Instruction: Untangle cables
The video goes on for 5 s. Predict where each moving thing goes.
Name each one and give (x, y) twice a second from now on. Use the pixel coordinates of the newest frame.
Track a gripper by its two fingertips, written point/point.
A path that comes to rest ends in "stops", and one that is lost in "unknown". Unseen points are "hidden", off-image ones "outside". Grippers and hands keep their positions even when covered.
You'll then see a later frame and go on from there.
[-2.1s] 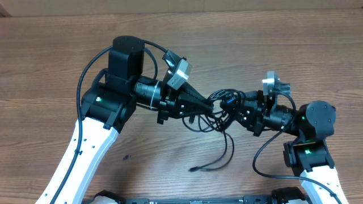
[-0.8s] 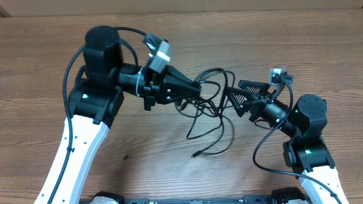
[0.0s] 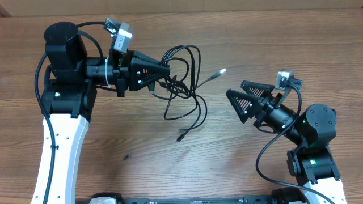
tangled black cables: (183, 87) (180, 88) (175, 88) (171, 87) (182, 92) (190, 95) (195, 97) (198, 91) (203, 90) (207, 92) (210, 93)
robot's left gripper: (169, 70)/(169, 70) (173, 75)/(173, 76) (166, 62)/(166, 62) (161, 57)/(161, 57) (166, 59)/(166, 59) (172, 61)/(172, 60) (171, 64)/(171, 64) (172, 62)/(172, 62) (176, 59)/(176, 58) (184, 63)/(184, 63) (192, 68)/(192, 68)
robot's right gripper: (228, 92)/(242, 83) (223, 106)/(231, 94) (221, 111)/(229, 102) (219, 110)/(227, 105) (220, 106)/(226, 108) (221, 104)/(225, 109) (221, 105)/(225, 111) (205, 110)/(210, 116) (198, 113)/(203, 116) (204, 107)/(210, 111) (207, 104)/(212, 108)

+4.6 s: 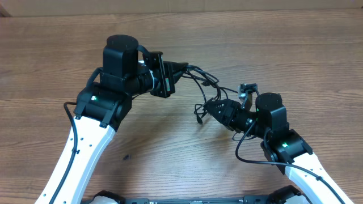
tangled black cables: (209, 92) (210, 94) (211, 94) (211, 95) (208, 94) (204, 94) (201, 93) (197, 93) (200, 92) (205, 93) (208, 93)
robot's left gripper: (187, 65)/(187, 65) (193, 68)/(193, 68) (193, 66)/(193, 66) (199, 70)/(199, 70) (195, 67)/(195, 66) (176, 65)/(176, 65) (171, 66)/(171, 66) (176, 65)/(176, 65) (182, 66)/(182, 66) (191, 67)/(191, 67) (193, 68)/(193, 68)
robot's right gripper: (205, 105)/(211, 110) (207, 104)/(212, 108) (208, 103)/(212, 106) (205, 103)/(205, 104) (204, 106)/(204, 106) (203, 108)/(203, 108) (203, 107)/(203, 108) (202, 104)/(206, 107) (202, 104)/(206, 108) (203, 104)/(206, 107) (206, 102)/(208, 104)

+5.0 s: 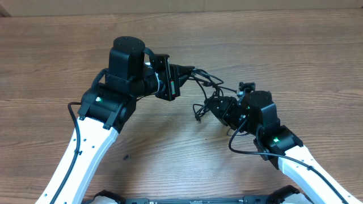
tangled black cables: (208, 93) (208, 92) (193, 95) (188, 95) (201, 92) (206, 95) (207, 94) (207, 93) (208, 92) (201, 93) (200, 93)
robot's left gripper: (193, 69)/(193, 68) (193, 69)/(193, 68) (179, 71)/(179, 71) (176, 69)/(176, 68) (188, 67)/(188, 67) (195, 73)/(195, 72) (196, 73)/(196, 73) (192, 72)/(192, 71) (191, 71)/(191, 71) (186, 69)/(186, 69) (186, 69)/(186, 69)
robot's right gripper: (207, 102)/(208, 104) (208, 102)/(208, 102) (194, 102)/(194, 102) (196, 108)/(200, 112) (198, 106)/(202, 109) (203, 102)/(205, 104) (204, 101)/(207, 104) (206, 99)/(209, 101) (207, 92)/(209, 94) (208, 93)/(208, 93) (209, 98)/(209, 98)

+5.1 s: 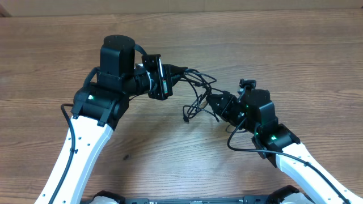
tangled black cables: (200, 93) (204, 96) (205, 93) (209, 94) (209, 92) (209, 93) (211, 93) (200, 95) (193, 103) (196, 105) (185, 92)
robot's left gripper: (186, 69)/(186, 69) (192, 72)/(192, 72) (194, 69)/(194, 69) (201, 71)/(201, 71) (202, 70)/(202, 70) (202, 71)/(202, 71) (204, 72)/(204, 72) (184, 65)/(184, 65) (169, 76)/(169, 76) (167, 82)/(167, 82) (172, 63)/(172, 62)
robot's right gripper: (208, 98)/(210, 99) (206, 99)/(208, 101) (204, 101)/(206, 102) (207, 99)/(208, 100) (210, 98)/(210, 98) (210, 97)/(211, 98) (209, 98)/(209, 98) (203, 104)/(203, 104) (209, 103)/(209, 103) (213, 100)/(213, 101) (212, 106)/(221, 111)

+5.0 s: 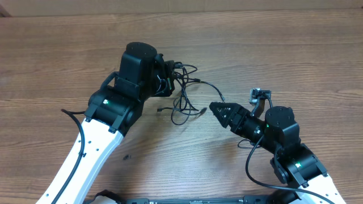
tangled black cables: (185, 92) (201, 86) (224, 80) (228, 79) (209, 76) (171, 64) (125, 55) (129, 64) (140, 64) (158, 73) (155, 88)
robot's left gripper: (172, 63)/(172, 62) (189, 49)/(189, 49) (213, 55)/(213, 55) (218, 49)/(218, 48) (180, 27)/(180, 27) (117, 10)/(117, 9) (81, 10)/(81, 10) (89, 16)/(89, 16) (121, 45)/(121, 45) (152, 70)/(152, 70) (121, 102)/(138, 100)
robot's right gripper: (212, 106)/(221, 111) (210, 109)/(223, 115) (205, 107)/(220, 115) (216, 109)/(233, 119) (227, 116)/(245, 127) (227, 115)/(245, 126) (228, 115)/(246, 126) (214, 105)/(230, 115) (195, 96)/(206, 100) (194, 95)/(204, 99) (200, 91)/(210, 96)

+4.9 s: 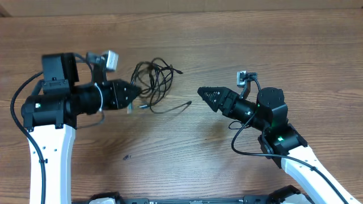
tangled black cables: (155, 84) (154, 104) (154, 104) (154, 104) (155, 105) (155, 107) (155, 108) (158, 101) (164, 74) (164, 87) (168, 96)
robot's left gripper: (136, 93)/(140, 92) (102, 110)/(131, 105) (117, 102)/(146, 103) (132, 108)/(158, 113) (146, 110)/(146, 110) (139, 105)/(161, 109) (153, 100)/(153, 100) (151, 84)/(151, 84) (159, 36)/(159, 36) (154, 12)/(154, 12) (152, 40)/(152, 40)
robot's right gripper: (200, 90)/(210, 95) (200, 94)/(210, 100) (200, 98)/(211, 104) (200, 99)/(211, 104) (200, 99)/(212, 105) (200, 100)/(212, 106) (201, 101)/(213, 107) (201, 101)/(213, 107) (200, 101)/(213, 108) (200, 103)/(213, 109) (197, 92)/(200, 85)

